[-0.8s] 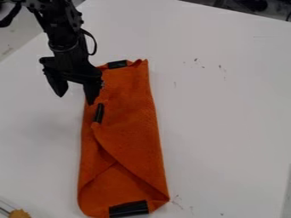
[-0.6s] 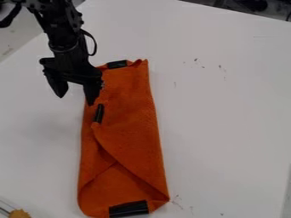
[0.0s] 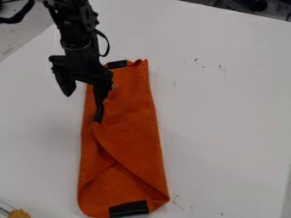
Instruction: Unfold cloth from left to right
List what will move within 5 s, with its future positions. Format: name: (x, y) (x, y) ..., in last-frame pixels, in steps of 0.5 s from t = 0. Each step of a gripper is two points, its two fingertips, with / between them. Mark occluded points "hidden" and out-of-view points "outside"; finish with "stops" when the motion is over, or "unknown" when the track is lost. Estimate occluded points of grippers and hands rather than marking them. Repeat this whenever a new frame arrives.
orange cloth with black tape: (122, 143) (122, 143) (122, 143) (121, 143) (121, 143) (127, 145) (134, 145) (140, 142) (147, 139) (152, 138) (154, 137)
black robot gripper: (68, 96)/(99, 107) (80, 105)/(109, 114) (86, 111)/(115, 119) (96, 114)/(104, 117) (97, 114)/(101, 116) (128, 108)/(132, 110) (156, 105)/(160, 107) (182, 105)/(186, 107) (208, 106)/(212, 108) (223, 105)/(242, 112) (227, 104)/(261, 116)

